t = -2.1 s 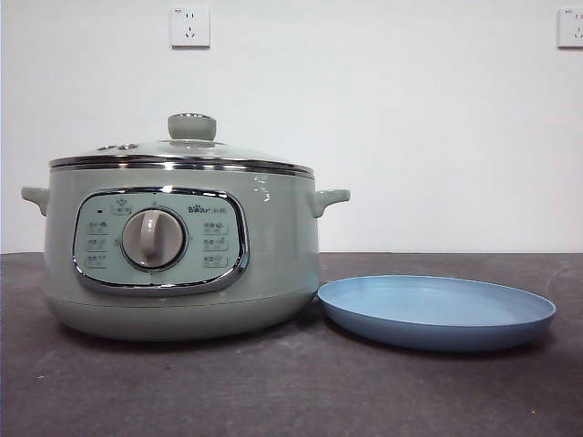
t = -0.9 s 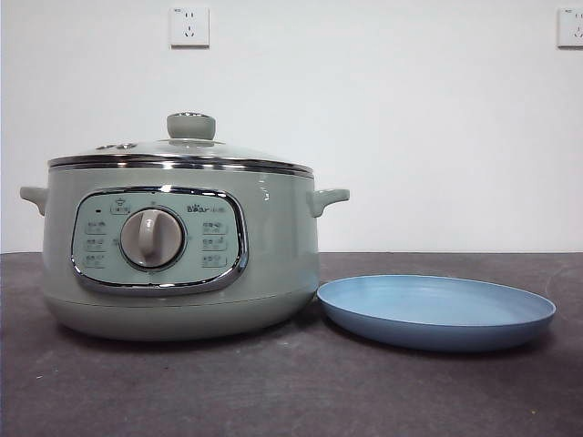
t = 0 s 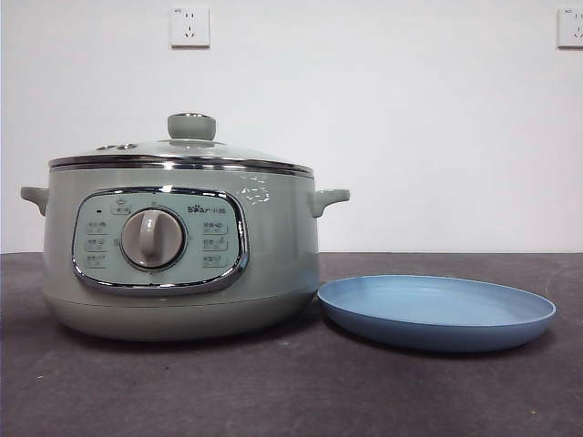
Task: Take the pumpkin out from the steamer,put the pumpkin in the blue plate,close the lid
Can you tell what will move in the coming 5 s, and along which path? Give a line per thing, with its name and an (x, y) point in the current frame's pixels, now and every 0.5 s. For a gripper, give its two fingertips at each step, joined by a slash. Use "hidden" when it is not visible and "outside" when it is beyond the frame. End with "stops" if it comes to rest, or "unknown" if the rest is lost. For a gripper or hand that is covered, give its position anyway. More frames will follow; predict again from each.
glass steamer lid: (182, 153) (182, 153) (182, 153) (182, 153) (182, 153) (182, 153) (182, 153) (184, 152) (169, 117) (142, 56) hidden
left gripper: outside outside outside (92, 42)/(147, 19) (146, 100)/(209, 73) (166, 130)/(227, 114) (170, 141)/(231, 129) (177, 141)/(222, 135) (162, 102)/(202, 95) (134, 35)/(174, 25) outside

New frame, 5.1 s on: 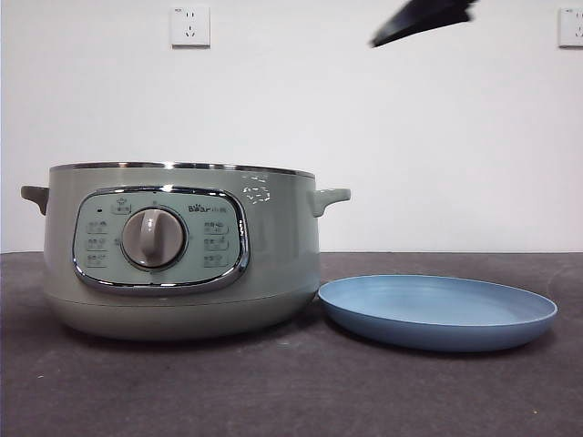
glass steamer lid: hidden hidden hidden hidden hidden hidden hidden (51, 2) (59, 2) (105, 8) (147, 87)
orange toy pumpkin: hidden hidden hidden hidden (398, 37) (466, 100) (465, 206) (437, 280) (437, 286) (443, 289) (443, 289)
right gripper: (314, 0)/(372, 45) (153, 55)/(236, 88) (148, 197)/(224, 208) (186, 195)/(258, 202) (359, 39)/(431, 43) (422, 105)/(505, 104) (419, 214)/(503, 209) (393, 289)/(471, 282) (389, 259)/(469, 257) (393, 177)/(476, 187) (447, 15)/(534, 46)

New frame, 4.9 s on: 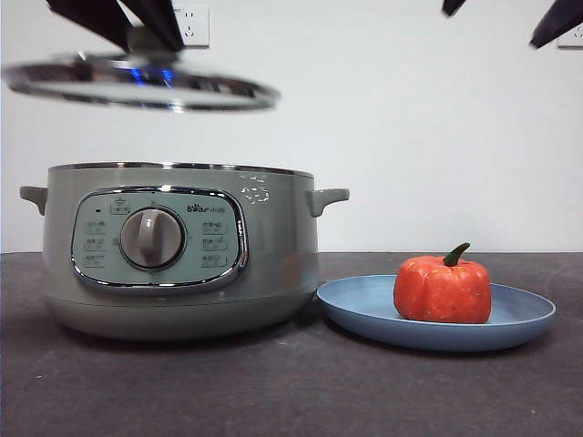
glass steamer lid: (142, 79) (181, 143) (180, 150) stops
left gripper: (137, 56)/(181, 49) (177, 128)/(218, 123) (177, 136)/(218, 133) (178, 137)/(219, 134) (175, 98)/(229, 82) outside outside outside outside outside outside

